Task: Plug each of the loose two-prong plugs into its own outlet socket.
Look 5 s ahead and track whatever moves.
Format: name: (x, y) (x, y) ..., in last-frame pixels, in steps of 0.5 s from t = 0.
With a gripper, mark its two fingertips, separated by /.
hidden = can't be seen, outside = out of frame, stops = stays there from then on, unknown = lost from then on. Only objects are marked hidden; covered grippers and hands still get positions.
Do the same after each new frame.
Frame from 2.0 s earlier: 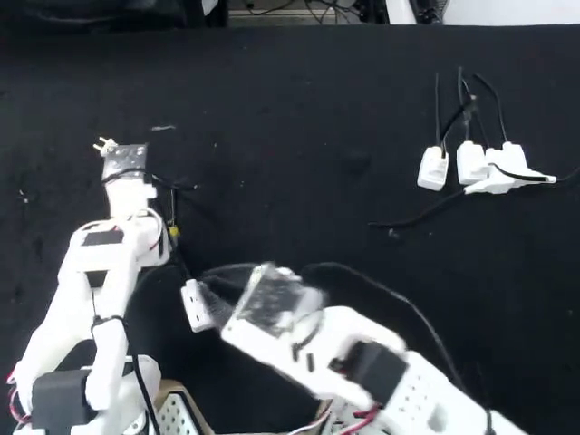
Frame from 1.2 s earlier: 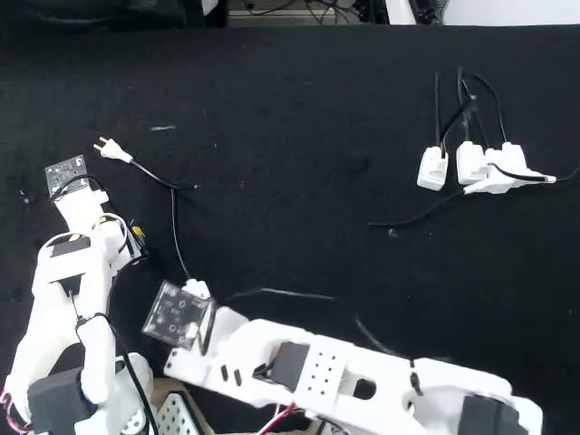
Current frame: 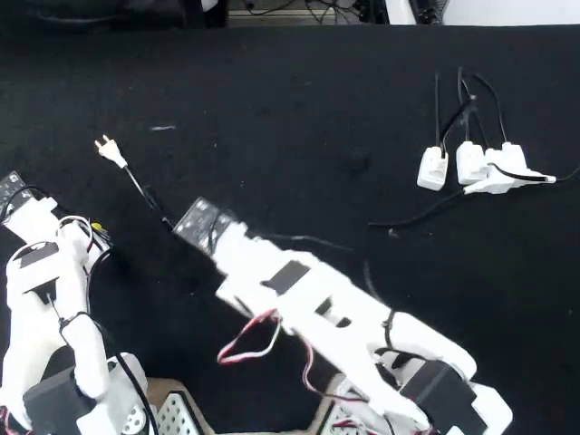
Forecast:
white outlet socket with black cord: hidden (245, 263) (245, 263) (245, 263) (244, 264) (232, 273) stops
white two-prong plug with black cord: (111, 151) (111, 151) (110, 150) (113, 149) (91, 167) stops
left gripper: (86, 233)/(98, 225) (116, 228)/(132, 222) (155, 220)/(186, 220) (165, 215)/(198, 216) (177, 219)/(198, 218) (160, 241)/(175, 240) (146, 255)/(160, 253) (137, 242)/(151, 239) (131, 233)/(146, 229) (127, 229)/(141, 224) (122, 225)/(136, 219)
right gripper: (234, 271)/(250, 248) (245, 268)/(260, 242) (262, 236)/(273, 224) (263, 236)/(274, 226) (255, 242)/(266, 232) (248, 246)/(258, 236) (232, 264)/(243, 255) (218, 279)/(229, 270) (223, 280)/(233, 271) (234, 277)/(244, 268) (245, 274)/(255, 265)

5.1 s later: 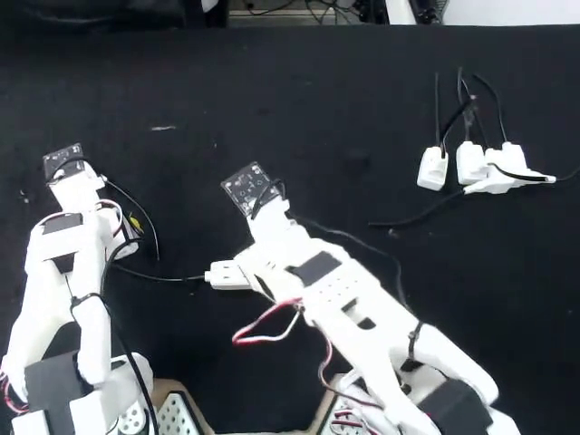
white outlet socket with black cord: (230, 275) (228, 275) (212, 281) stops
white two-prong plug with black cord: (89, 170) (89, 170) (89, 170) (89, 170) (89, 170) (88, 168) (86, 165) (110, 165) (173, 171) (237, 177) (274, 211)
left gripper: (121, 224)/(134, 217) (121, 226)/(135, 220) (121, 227)/(135, 220) (91, 212)/(108, 204) (65, 172)/(90, 159) (66, 162)/(89, 151) (75, 161)/(91, 153) (105, 162)/(118, 158) (169, 167)/(182, 167) (232, 171)/(246, 175) (254, 160)/(282, 165)
right gripper: (248, 274)/(257, 264) (251, 274)/(260, 265) (235, 283)/(244, 273) (248, 261)/(260, 251) (255, 254)/(267, 243) (254, 256)/(266, 245) (252, 258)/(264, 247) (266, 246)/(278, 237) (304, 213)/(316, 207) (343, 179)/(354, 178) (343, 180)/(354, 178)

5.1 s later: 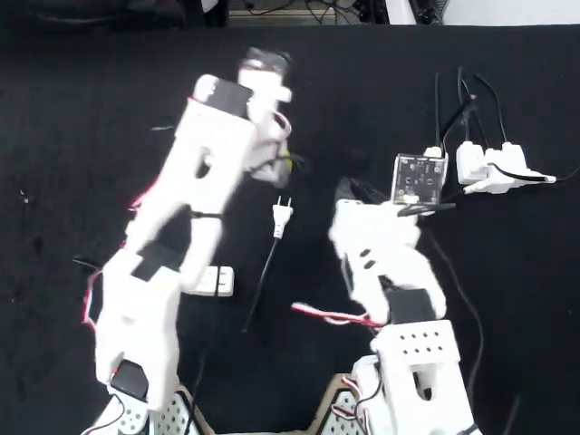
white two-prong plug with black cord: (282, 217) (282, 217) hidden hidden hidden hidden (275, 213) (282, 235) hidden hidden hidden
left gripper: (258, 158)/(289, 163) (172, 152)/(208, 148) (154, 191)/(179, 186) (136, 229)/(150, 224) stops
right gripper: (343, 180)/(354, 179) (304, 208)/(321, 202) (286, 218)/(309, 208) (269, 229)/(296, 215) (269, 227)/(293, 215) (269, 225)/(289, 215) (269, 222)/(285, 212) (282, 244)/(292, 231) (304, 296)/(308, 281) (313, 324)/(317, 308) (310, 322)/(315, 306)

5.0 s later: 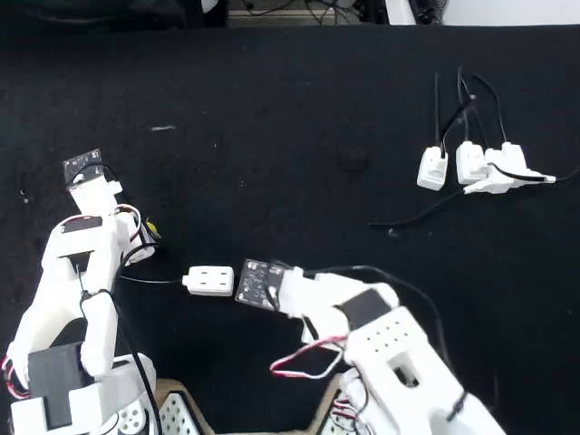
white two-prong plug with black cord: hidden hidden hidden hidden hidden hidden (294, 318) hidden (292, 312) (282, 296) (259, 277)
right gripper: (310, 322)/(315, 306) (300, 322)/(306, 307) (296, 319)/(303, 305) (295, 321)/(303, 306) (291, 330)/(298, 316) (293, 332)/(300, 317) (295, 327)/(303, 313) (292, 339)/(299, 324) (293, 321)/(301, 307) (283, 305)/(291, 291) (259, 286)/(269, 273)

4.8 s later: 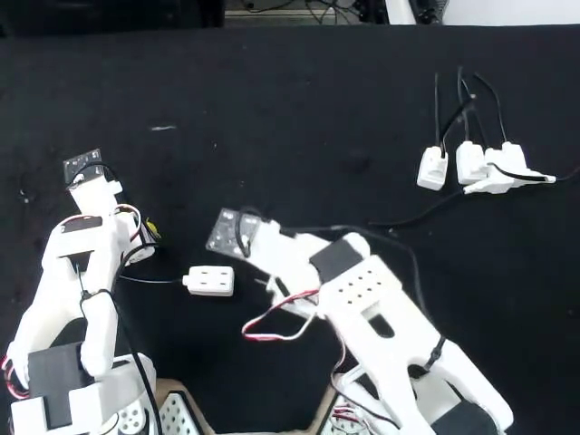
white two-prong plug with black cord: (275, 286) (235, 264) (211, 245) (202, 249) (199, 247) (196, 249) (195, 248) (195, 247) (195, 246) (197, 247) (202, 246)
left gripper: (136, 227)/(150, 222) (136, 227)/(150, 222) (133, 229)/(152, 222) (121, 229)/(151, 218) (123, 223)/(162, 212) (135, 223)/(175, 217) (137, 224)/(176, 218) (138, 225)/(176, 220) (139, 226)/(178, 221) (143, 226)/(182, 224) (148, 227)/(187, 226)
right gripper: (276, 295)/(285, 281) (233, 273)/(245, 260) (211, 260)/(222, 248) (202, 265)/(214, 253) (200, 263)/(211, 251) (196, 266)/(208, 254) (195, 266)/(208, 254) (195, 264)/(208, 253) (196, 264)/(208, 253) (198, 266)/(210, 255) (203, 264)/(215, 253)

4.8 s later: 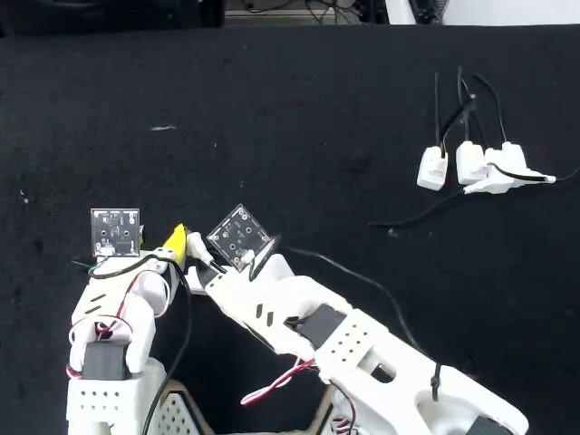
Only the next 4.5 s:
white two-prong plug with black cord: (197, 247) (210, 245) (198, 275) hidden hidden hidden hidden hidden (197, 269) (196, 268)
left gripper: (143, 226)/(182, 224) (155, 229)/(195, 230) (122, 235)/(160, 227) (126, 234)/(164, 227) (129, 232)/(168, 227) (132, 232)/(170, 227) (132, 232)/(170, 227) (132, 232)/(170, 227) (140, 231)/(178, 227) (138, 227)/(177, 224)
right gripper: (198, 266)/(210, 255) (210, 262)/(223, 251) (205, 294)/(216, 281) (200, 288)/(211, 275) (195, 282)/(206, 270) (196, 283)/(207, 271) (193, 284)/(204, 271) (191, 283)/(202, 270) (194, 286)/(206, 274) (191, 282)/(204, 270)

